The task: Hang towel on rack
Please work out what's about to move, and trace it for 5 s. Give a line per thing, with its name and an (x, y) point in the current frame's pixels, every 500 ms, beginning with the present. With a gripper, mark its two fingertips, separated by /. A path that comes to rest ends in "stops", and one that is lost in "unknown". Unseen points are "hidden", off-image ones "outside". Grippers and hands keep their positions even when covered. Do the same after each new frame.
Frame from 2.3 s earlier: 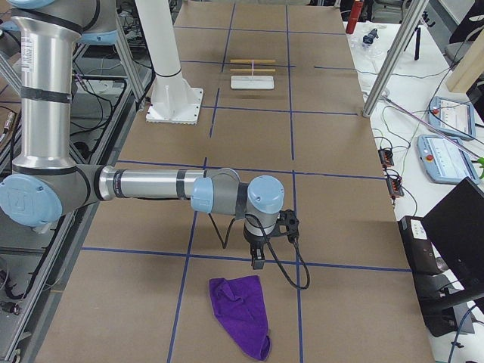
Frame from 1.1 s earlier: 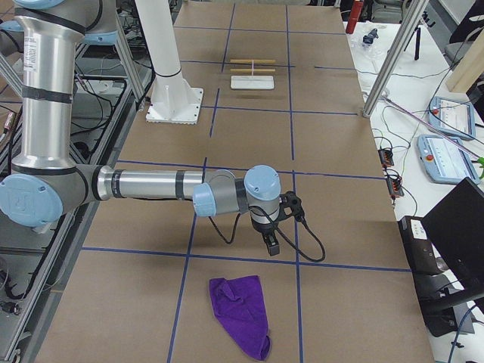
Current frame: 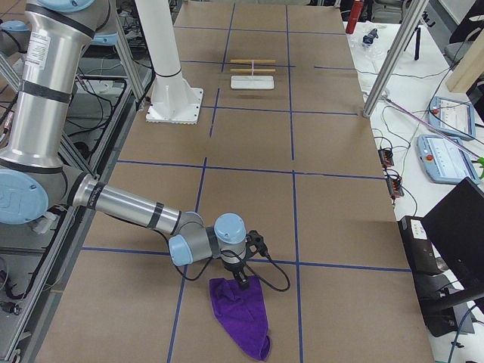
purple towel: (244, 312) (244, 312) (244, 312) (244, 305) (245, 295) (248, 279) (258, 232) (268, 184) (277, 139) (275, 111) (268, 95)
robot's left gripper: outside outside outside outside outside outside outside outside (296, 1)/(288, 4) (287, 23)/(283, 24) (276, 46)/(280, 46)
robot's right gripper: (231, 266)/(242, 286) (218, 274)/(227, 290) (215, 276)/(224, 290) (219, 283)/(222, 287) (224, 275)/(225, 276) (240, 241)/(240, 241) (262, 185)/(262, 185) (279, 147)/(279, 148) (283, 109)/(283, 109) (279, 78)/(279, 78) (269, 64)/(269, 64)

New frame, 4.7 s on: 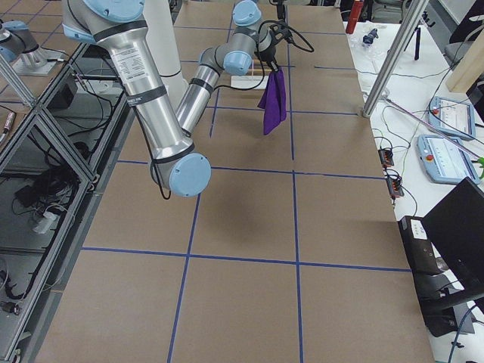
purple towel: (274, 101) (264, 92) (261, 88) (259, 85) (259, 85) (259, 88) (258, 91) (255, 83) (252, 74) (249, 66) (251, 66)
robot's left gripper: (283, 30)/(281, 31) (274, 52)/(279, 53) (270, 68)/(278, 70) (265, 76)/(273, 78) (264, 79)/(268, 80) (267, 79)/(267, 79) (264, 73)/(264, 73) (260, 60)/(260, 60) (255, 56)/(255, 56) (253, 55)/(253, 55) (259, 52)/(259, 52)
robot's right gripper: (276, 71)/(276, 72) (266, 62)/(266, 62) (262, 58)/(262, 59) (260, 55)/(260, 55) (260, 54)/(260, 54) (259, 55)/(259, 55) (253, 60)/(256, 66) (257, 77)/(265, 92) (266, 107)/(276, 120) (267, 141)/(280, 154) (270, 155)/(284, 169)

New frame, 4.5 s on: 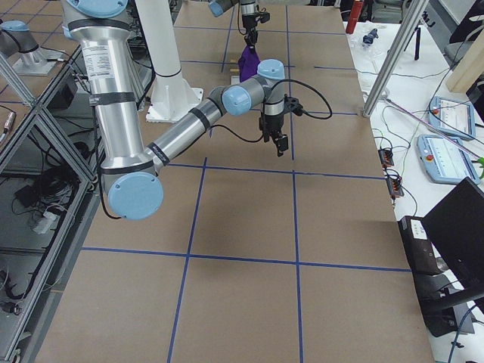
robot's left gripper: (253, 54)/(253, 55) (260, 52)/(260, 52) (263, 51)/(261, 52) (268, 41)/(261, 45) (274, 22)/(268, 28) (275, 0)/(271, 7) outside/(266, 1) outside stops
robot's right gripper: (267, 143)/(280, 156) (271, 155)/(284, 169) (271, 158)/(284, 172) (264, 181)/(275, 198) (257, 220)/(264, 243) (247, 246)/(249, 274) (245, 249)/(245, 278) (249, 246)/(248, 275) stops

